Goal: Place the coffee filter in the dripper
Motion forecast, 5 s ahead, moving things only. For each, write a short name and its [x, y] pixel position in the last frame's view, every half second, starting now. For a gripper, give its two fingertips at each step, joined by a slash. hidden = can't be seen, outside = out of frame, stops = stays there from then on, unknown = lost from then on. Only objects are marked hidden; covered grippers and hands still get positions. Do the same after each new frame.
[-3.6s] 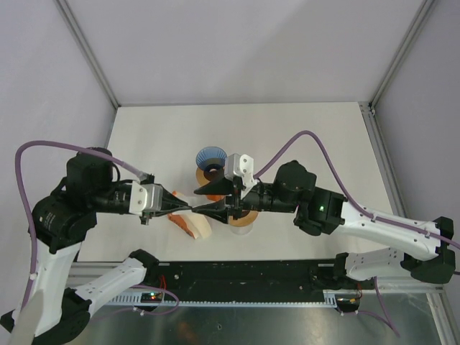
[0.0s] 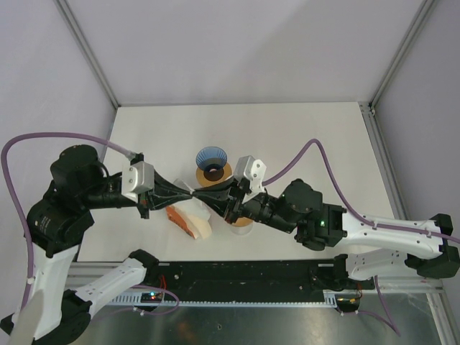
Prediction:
white paper coffee filter: [192, 200] [191, 200] [191, 200] [190, 201] [201, 216] [231, 256] [251, 281] [251, 281] [249, 278] [234, 258] [220, 237]
left gripper: [192, 194]/[192, 197] [191, 192]/[191, 195] [192, 193]/[192, 195] [193, 194]/[193, 197] [194, 194]/[194, 198] [194, 191]/[195, 197] [191, 184]/[195, 196] [184, 178]/[191, 193] [178, 173]/[188, 191] stops
right gripper: [195, 190]/[193, 194] [195, 191]/[193, 195] [195, 193]/[193, 196] [195, 195]/[194, 198] [197, 197]/[196, 202] [204, 198]/[200, 209] [215, 215]/[209, 238] [229, 250]/[232, 264] [240, 273]/[248, 281] [232, 248]/[235, 253] [224, 223]/[222, 225]

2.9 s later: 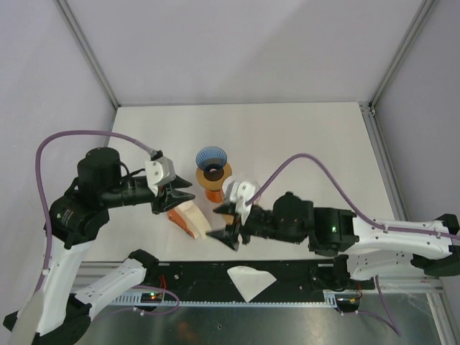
white paper coffee filter: [251, 281] [251, 281] [251, 281] [236, 261] [222, 241] [209, 211] [199, 195] [197, 207] [195, 216] [193, 218] [192, 219]
left gripper: [193, 185]/[195, 196] [185, 179]/[191, 194] [178, 173]/[188, 191] [178, 171]/[187, 193] [178, 170]/[187, 195] [188, 179]/[194, 193] [195, 195]/[198, 199] [195, 202]/[196, 204] [195, 206]/[194, 208] stops
right gripper: [213, 210]/[206, 234] [227, 244]/[228, 260] [241, 277]/[249, 285] [233, 252]/[237, 257] [225, 227]/[224, 229] [215, 203]/[211, 206] [209, 191]/[205, 206] [209, 208]/[207, 223] [206, 218]/[206, 232] [199, 213]/[199, 226] [196, 213]/[195, 226]

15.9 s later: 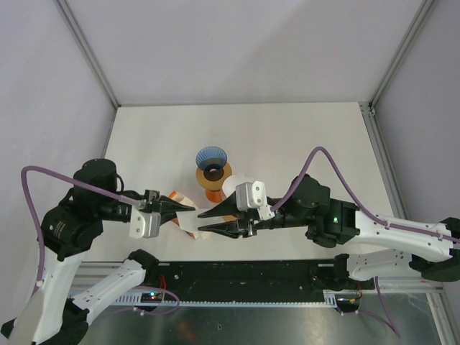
white paper coffee filter: [193, 221] [194, 220] [194, 219] [194, 213] [197, 197] [238, 142] [271, 101] [263, 107] [259, 112] stops
left gripper: [195, 208]/[194, 210] [195, 208]/[194, 210] [195, 208]/[194, 210] [187, 207]/[187, 211] [186, 192]/[190, 211] [204, 120]/[210, 138] [226, 68]/[231, 78] [246, 85]/[249, 95] [260, 98]/[263, 107] [261, 102]/[262, 109] [259, 105]/[260, 109]
right gripper: [197, 216]/[198, 229] [197, 216]/[198, 228] [198, 216]/[198, 228] [201, 214]/[198, 221] [212, 198]/[208, 202] [248, 145]/[245, 148] [271, 106]/[270, 109] [259, 113]/[258, 115] [252, 117]/[250, 119] [254, 116]/[253, 119] [257, 116]/[256, 118]

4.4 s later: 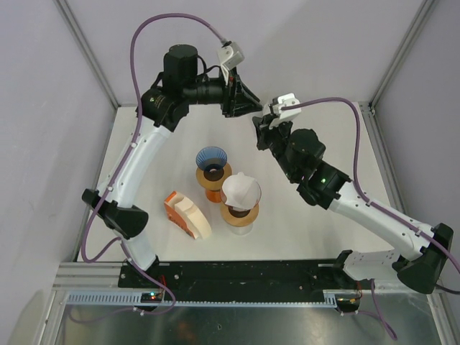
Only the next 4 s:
white paper coffee filter: [260, 115] [260, 113] [260, 112] [256, 119] [252, 127] [251, 141] [249, 157] stops
left gripper: [261, 102]/[263, 109] [259, 104]/[260, 109] [257, 106]/[257, 110] [252, 107]/[252, 120] [248, 110]/[248, 129] [244, 133]/[247, 142] [243, 152]/[244, 156] [243, 156]/[244, 159] [244, 157]/[245, 160]
right gripper: [254, 116]/[252, 119] [257, 116]/[255, 118] [259, 115]/[258, 118] [256, 125]/[255, 128] [253, 134]/[252, 137] [258, 147]/[256, 150] [262, 162]/[261, 165] [263, 162]/[263, 166] [263, 157]/[262, 161]

